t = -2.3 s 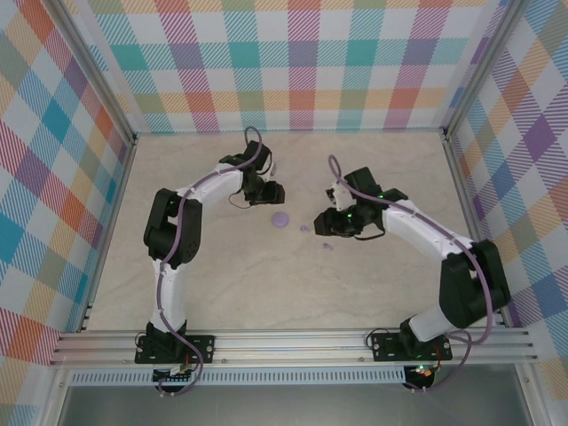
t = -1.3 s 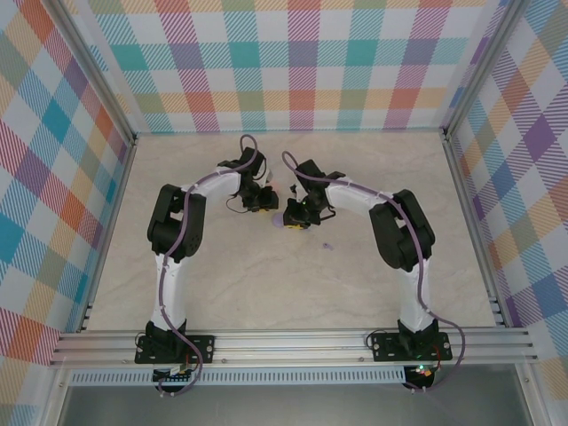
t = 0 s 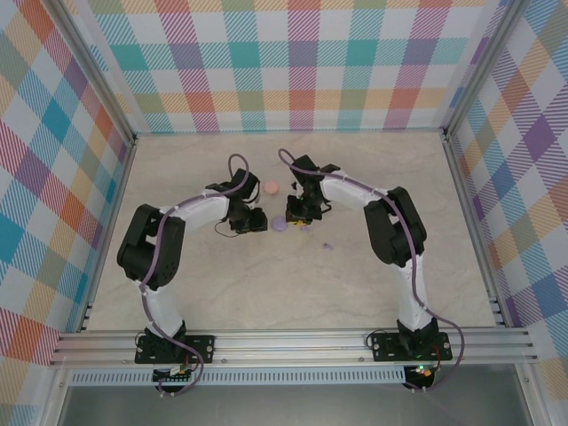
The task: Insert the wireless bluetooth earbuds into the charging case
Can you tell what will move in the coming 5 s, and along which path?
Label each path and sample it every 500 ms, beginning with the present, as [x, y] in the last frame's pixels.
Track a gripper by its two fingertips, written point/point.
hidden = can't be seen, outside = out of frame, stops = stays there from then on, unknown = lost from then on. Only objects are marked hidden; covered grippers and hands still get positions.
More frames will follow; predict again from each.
purple charging case: [280, 224] [280, 224] [280, 224] [280, 224] [280, 224] [280, 224] [284, 213] [288, 200] [292, 187] [298, 192] [302, 195]
robot's left gripper: [254, 229]/[263, 228] [259, 227]/[270, 222] [266, 226]/[276, 220] [269, 228]/[278, 222] [272, 227]/[280, 220] [276, 224]/[282, 219] [277, 222]/[281, 219] [280, 200]/[283, 198] [290, 184]/[292, 184] [299, 189]/[301, 190] [301, 190]/[303, 191]
robot's right gripper: [290, 222]/[295, 223] [287, 214]/[295, 215] [284, 216]/[290, 218] [283, 219]/[288, 220] [283, 220]/[287, 221] [283, 219]/[287, 220] [290, 221]/[296, 223] [312, 193]/[321, 195] [309, 192]/[316, 193] [306, 197]/[310, 197] [303, 200]/[305, 199]

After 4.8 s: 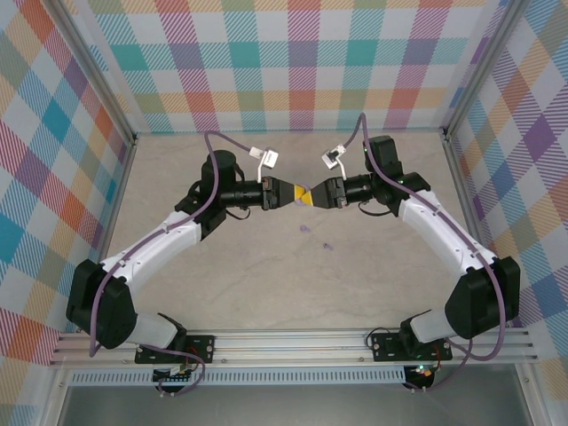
robot's left gripper: [301, 191]/[303, 192] [300, 190]/[303, 191] [298, 190]/[302, 193] [298, 193]/[302, 196] [300, 194]/[303, 197] [299, 197]/[302, 199] [300, 197]/[302, 198] [300, 196]/[302, 198] [304, 196]/[305, 199] [304, 196]/[305, 200] [308, 199]/[309, 203]

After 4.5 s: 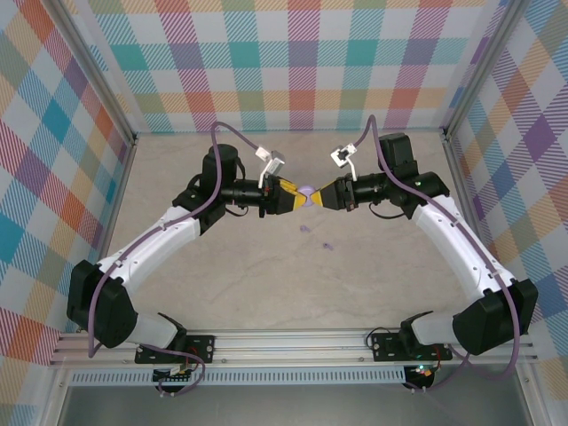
purple charging case: [305, 195] [305, 195] [305, 195] [304, 200] [303, 204] [302, 208] [302, 210] [304, 208] [305, 207] [305, 205] [307, 201]
robot's left gripper: [304, 196]/[305, 201] [308, 199]/[309, 203] [308, 199]/[309, 203] [305, 204]/[306, 210] [308, 209]/[309, 214] [306, 212]/[307, 218] [308, 213]/[308, 218] [309, 214]/[309, 220] [310, 213]/[310, 218] [311, 212]/[311, 216] [314, 205]/[315, 211]
robot's right gripper: [311, 199]/[314, 196] [310, 197]/[312, 195] [309, 201]/[313, 196] [309, 207]/[315, 202] [307, 206]/[314, 201] [308, 203]/[318, 198] [309, 210]/[316, 201] [307, 211]/[311, 205] [306, 210]/[310, 205] [307, 209]/[310, 205] [310, 201]/[312, 198]

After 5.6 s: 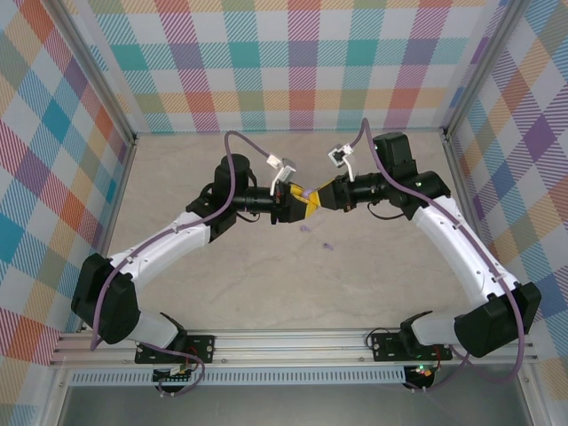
purple charging case: [308, 198] [308, 198] [309, 198] [308, 203] [306, 209] [306, 210] [308, 214] [308, 209] [305, 204] [297, 203] [295, 202]
robot's left gripper: [313, 199]/[316, 207] [314, 200]/[315, 202] [311, 199]/[312, 203] [309, 207]/[310, 212] [308, 212]/[308, 217] [307, 213]/[308, 218] [307, 217]/[308, 222] [310, 216]/[310, 221] [306, 210]/[308, 214] [297, 207]/[299, 211] [294, 207]/[296, 211]
robot's right gripper: [311, 198]/[314, 195] [312, 195]/[315, 193] [313, 206]/[319, 200] [313, 209]/[319, 203] [313, 206]/[320, 200] [313, 206]/[320, 200] [312, 201]/[321, 196] [316, 197]/[328, 193] [333, 212]/[349, 210] [329, 238]/[342, 238] [319, 240]/[331, 238]

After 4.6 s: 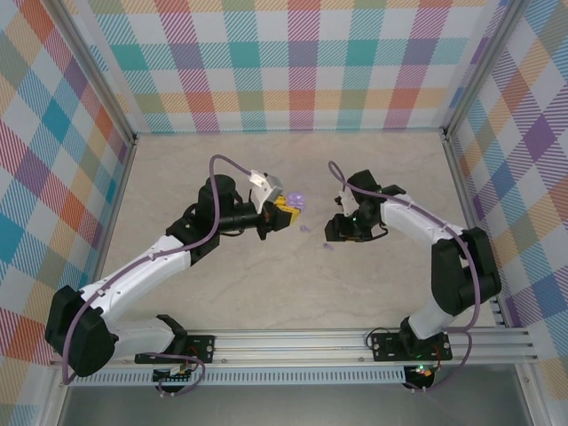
robot's right gripper: [328, 239]/[341, 240] [318, 240]/[330, 238] [321, 247]/[330, 243] [321, 246]/[329, 243] [326, 246]/[333, 242] [326, 247]/[333, 244] [330, 243]/[335, 242] [332, 234]/[336, 234] [331, 219]/[335, 219] [329, 197]/[333, 197] [319, 186]/[323, 185]

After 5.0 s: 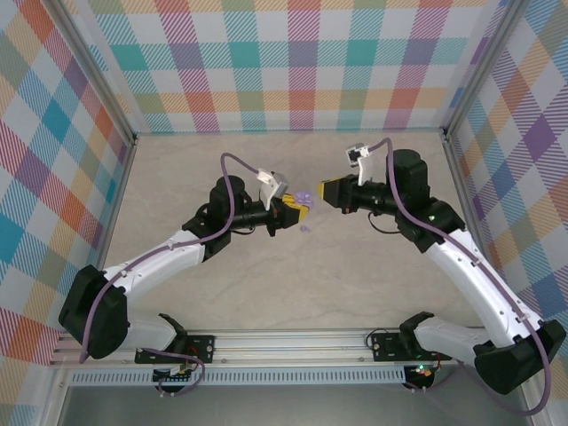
robot's left gripper: [304, 206]/[306, 209] [311, 205]/[313, 209] stops
robot's right gripper: [319, 186]/[322, 184] [308, 189]/[312, 186] [308, 189]/[311, 186] [309, 190]/[313, 188] [309, 190]/[313, 188] [309, 190]/[313, 187] [309, 190]/[313, 188] [309, 196]/[314, 193] [307, 203]/[319, 194] [313, 198]/[328, 191] [320, 202]/[329, 199]

